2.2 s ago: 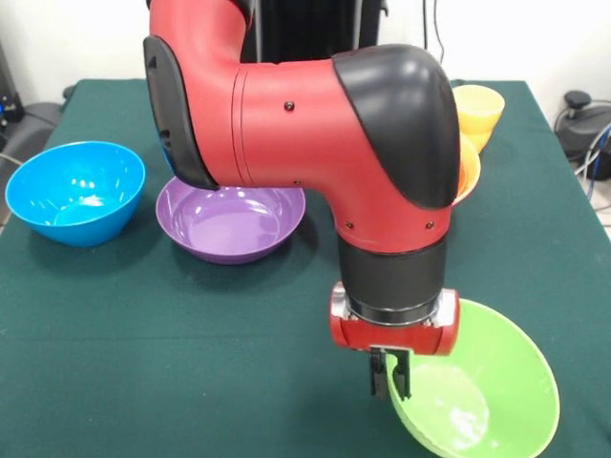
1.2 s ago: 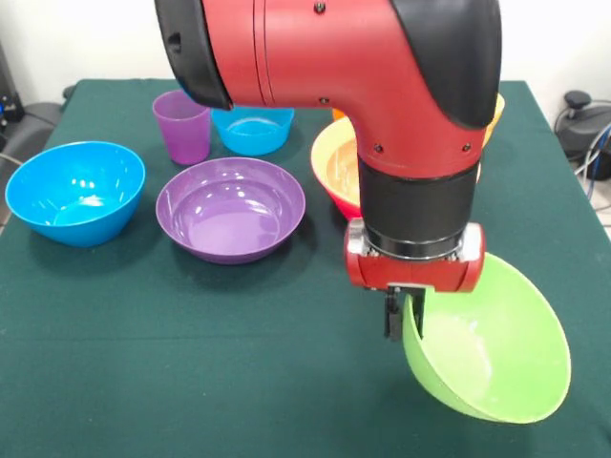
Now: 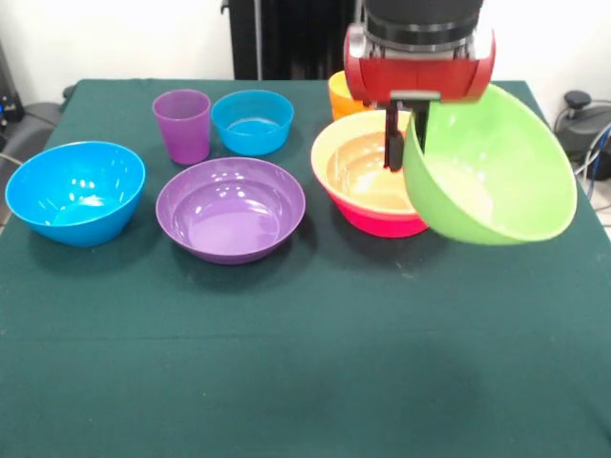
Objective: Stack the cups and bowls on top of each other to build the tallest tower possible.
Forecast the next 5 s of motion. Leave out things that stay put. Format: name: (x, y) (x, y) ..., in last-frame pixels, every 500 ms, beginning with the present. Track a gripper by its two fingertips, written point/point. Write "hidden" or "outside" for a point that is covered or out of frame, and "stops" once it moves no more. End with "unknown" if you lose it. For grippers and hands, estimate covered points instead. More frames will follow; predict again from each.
green bowl: (490, 161) (463, 128) (404, 103) (391, 92) (408, 95) (416, 102) (415, 110) (416, 123) (419, 131) (425, 125) (429, 121)
gripper: (408, 175)/(408, 175) (381, 137)/(381, 137) (325, 112)/(325, 112) (316, 97)/(316, 97) (346, 104)/(346, 104) (350, 113)/(350, 113) (353, 116)/(353, 116) (356, 133)/(356, 133) (362, 144)/(362, 144) (369, 134)/(369, 134) (374, 131)/(374, 131)

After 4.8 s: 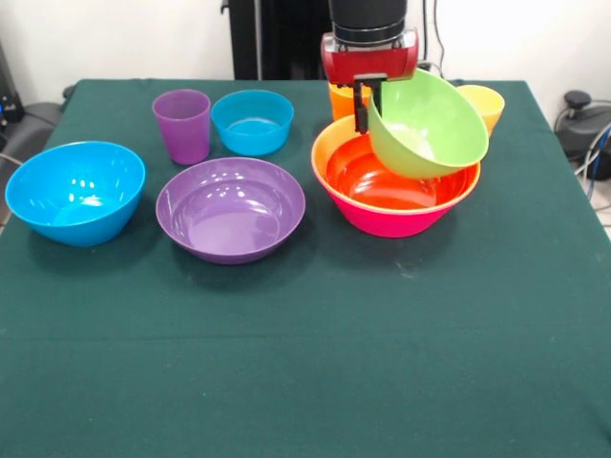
green bowl: (429, 122) (427, 120) (414, 124) (405, 141) (402, 144) (401, 147) (391, 152) (390, 153) (390, 153) (391, 152) (384, 157)
gripper: (372, 133)/(372, 133) (373, 130)/(373, 130) (363, 131)/(363, 131) (356, 142)/(356, 142) (350, 150)/(350, 150) (349, 154)/(349, 154) (366, 154)/(336, 154) (366, 154)/(335, 154) (366, 154)/(336, 154) (366, 145)/(335, 145) (355, 110)/(323, 109)

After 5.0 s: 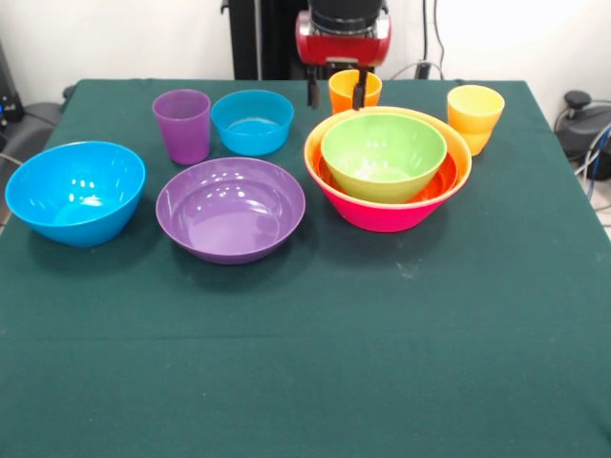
green bowl: (384, 157) (384, 157) (384, 157) (384, 157) (384, 157) (383, 157) (378, 155) (377, 155) (371, 166) (370, 162) (369, 172)
pink and orange bowl: (388, 168) (388, 168) (388, 168) (388, 168) (388, 168) (388, 168) (388, 168) (385, 170) (382, 167) (378, 176) (375, 178)
gripper: (355, 110)/(323, 108) (347, 99)/(312, 96) (345, 127)/(309, 124) (347, 150)/(312, 148) (349, 162)/(315, 160) (348, 172)/(315, 170) (347, 176)/(314, 174) (343, 201)/(310, 199) (338, 222)/(304, 220) (339, 216)/(305, 213) (336, 204)/(301, 202)

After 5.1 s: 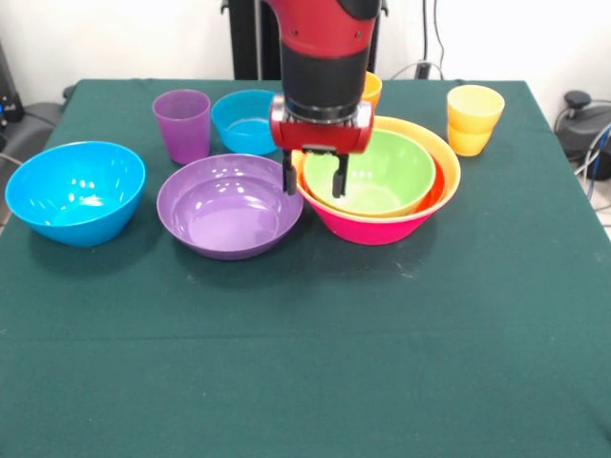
gripper: (335, 198)/(300, 195) (341, 152)/(303, 149) (341, 120)/(300, 118) (300, 139)/(261, 137) (262, 165)/(225, 162) (278, 182)/(241, 180) (295, 191)/(259, 191) (308, 194)/(272, 195) (312, 195)/(276, 196) (301, 188)/(264, 189) (270, 131)/(231, 131)

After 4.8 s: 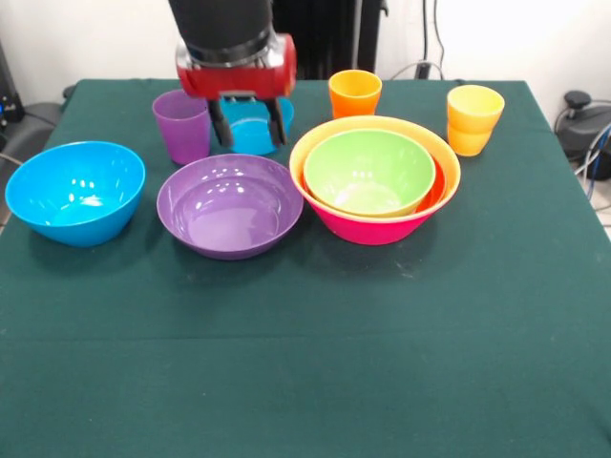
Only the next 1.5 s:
gripper: (279, 156)/(242, 157) (261, 133)/(221, 133) (252, 196)/(213, 196) (259, 207)/(222, 207)

